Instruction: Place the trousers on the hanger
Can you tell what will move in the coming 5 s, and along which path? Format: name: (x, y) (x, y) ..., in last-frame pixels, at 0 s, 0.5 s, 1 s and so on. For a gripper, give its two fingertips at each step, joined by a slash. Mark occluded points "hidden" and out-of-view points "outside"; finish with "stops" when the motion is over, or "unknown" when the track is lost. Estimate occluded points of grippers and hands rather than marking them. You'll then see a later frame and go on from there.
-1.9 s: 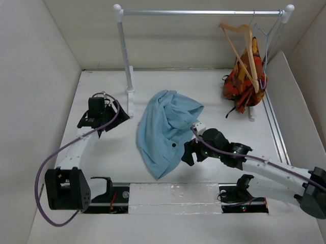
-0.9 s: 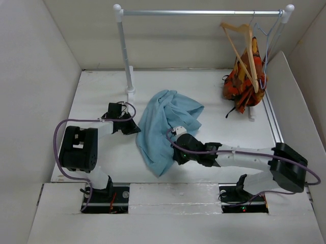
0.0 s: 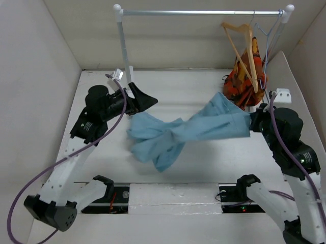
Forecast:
light blue trousers: (187, 131) (202, 150) (203, 151) (185, 135) (181, 135) (181, 135) (181, 135) (179, 133) (176, 132) (175, 131) (173, 130)
robot's left gripper: (146, 102)/(157, 99) (134, 138)/(148, 130) (153, 127)/(154, 126) (139, 91)/(143, 88) (122, 117)/(137, 109) (110, 123)/(119, 109) (115, 123)/(116, 121) (101, 93)/(102, 92) (113, 96)/(123, 90) (115, 129)/(124, 123) (131, 137)/(137, 131)
robot's right gripper: (252, 111)/(252, 111) (236, 136)/(239, 136) (214, 147)/(225, 146) (206, 145)/(216, 144) (213, 132)/(225, 131) (207, 142)/(215, 139) (196, 152)/(204, 147) (183, 164)/(191, 155) (188, 155)/(188, 155) (191, 149)/(191, 149) (191, 148)/(191, 148)

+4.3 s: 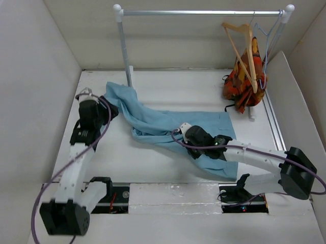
light blue trousers: (176, 131) (174, 130) (175, 130) (170, 133) (163, 135) (162, 133) (172, 133) (168, 131) (166, 130) stops
robot's left gripper: (108, 114)/(117, 108) (127, 140)/(135, 132) (130, 122)/(131, 121) (110, 101)/(115, 98) (120, 114)/(130, 110) (112, 140)/(128, 129) (121, 126)/(122, 126) (110, 104)/(111, 103) (110, 108)/(125, 103) (130, 117)/(143, 114) (139, 118)/(151, 115)
robot's right gripper: (189, 151)/(189, 151) (191, 148)/(191, 148) (193, 148)/(193, 148) (193, 147)/(196, 144) (205, 133)/(219, 130) (204, 134)/(210, 134) (216, 121)/(216, 121) (240, 107)/(240, 107) (230, 113)/(236, 113) (230, 146)/(242, 150) (229, 149)/(240, 154)

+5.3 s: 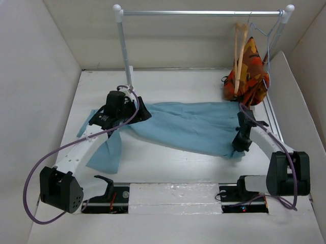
light blue trousers: (166, 131) (183, 138) (181, 137) (181, 137) (179, 136) (178, 138) (177, 138) (177, 138) (175, 134) stops
robot's left gripper: (139, 118)/(151, 115) (134, 119)/(148, 116) (104, 130)/(114, 118) (109, 122)/(111, 120) (103, 104)/(104, 103) (96, 140)/(103, 127) (85, 116)/(95, 102) (105, 129)/(107, 126) (103, 89)/(105, 87) (90, 141)/(101, 125) (83, 114)/(94, 100)
robot's right gripper: (238, 151)/(238, 151) (271, 142)/(285, 151) (210, 139)/(217, 137) (156, 143)/(164, 130) (134, 152)/(139, 137) (185, 139)/(194, 127) (197, 138)/(204, 132) (191, 145)/(198, 139) (192, 138)/(200, 131) (201, 146)/(210, 140) (207, 142)/(217, 139)

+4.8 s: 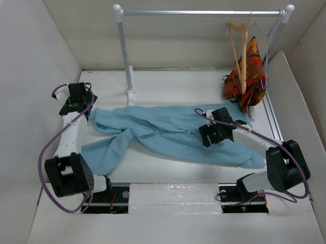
robot's left gripper: (80, 117)/(90, 100) (95, 123)/(102, 115) (94, 90)/(94, 89) (85, 140)/(94, 130) (79, 118)/(89, 104) (92, 125)/(101, 115) (98, 106)/(99, 106) (97, 102)/(99, 101) (100, 114)/(106, 106) (102, 113)/(109, 105) (98, 114)/(105, 105)
robot's right gripper: (204, 144)/(215, 139) (209, 141)/(220, 138) (214, 138)/(224, 137) (220, 137)/(231, 137) (223, 137)/(231, 138) (215, 138)/(221, 137) (225, 122)/(233, 123) (251, 121)/(263, 128) (255, 134)/(256, 135) (257, 149)/(257, 149) (256, 122)/(267, 128)

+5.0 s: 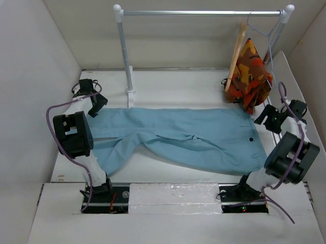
robot's left gripper: (98, 113)/(105, 105) (92, 115)/(101, 106) (93, 121)/(101, 112) (92, 121)/(101, 112) (94, 111)/(102, 102) (92, 113)/(101, 104) (115, 142)/(116, 140) (85, 88)/(95, 79) (86, 84)/(96, 76) (85, 88)/(96, 81) (92, 104)/(102, 98)
robot's right gripper: (255, 122)/(266, 128) (248, 114)/(256, 120) (244, 125)/(245, 126) (264, 119)/(264, 119) (262, 120)/(262, 120) (251, 103)/(260, 107) (191, 140)/(193, 138) (138, 166)/(137, 152) (126, 165)/(122, 152) (124, 163)/(124, 162) (134, 119)/(134, 118)

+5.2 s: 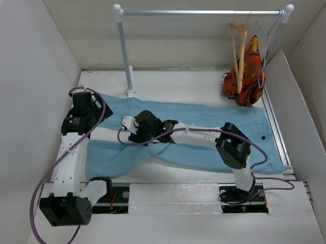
robot's left gripper: (93, 121)/(109, 111) (105, 142)/(116, 130) (106, 146)/(111, 137) (100, 116)/(101, 115) (95, 121)/(97, 119) (77, 148)/(82, 135) (83, 139)/(83, 137) (70, 121)/(70, 120) (85, 121)/(86, 119) (93, 118)/(94, 117) (94, 121)/(95, 120)
robot's right gripper: (137, 139)/(140, 128) (149, 143)/(153, 131) (168, 139)/(174, 128) (180, 135)/(187, 125) (188, 134)/(188, 134) (193, 141)/(198, 135) (210, 140)/(217, 135) (218, 144)/(224, 142) (234, 135)/(245, 138) (260, 129)/(273, 134) (256, 130)/(257, 131)

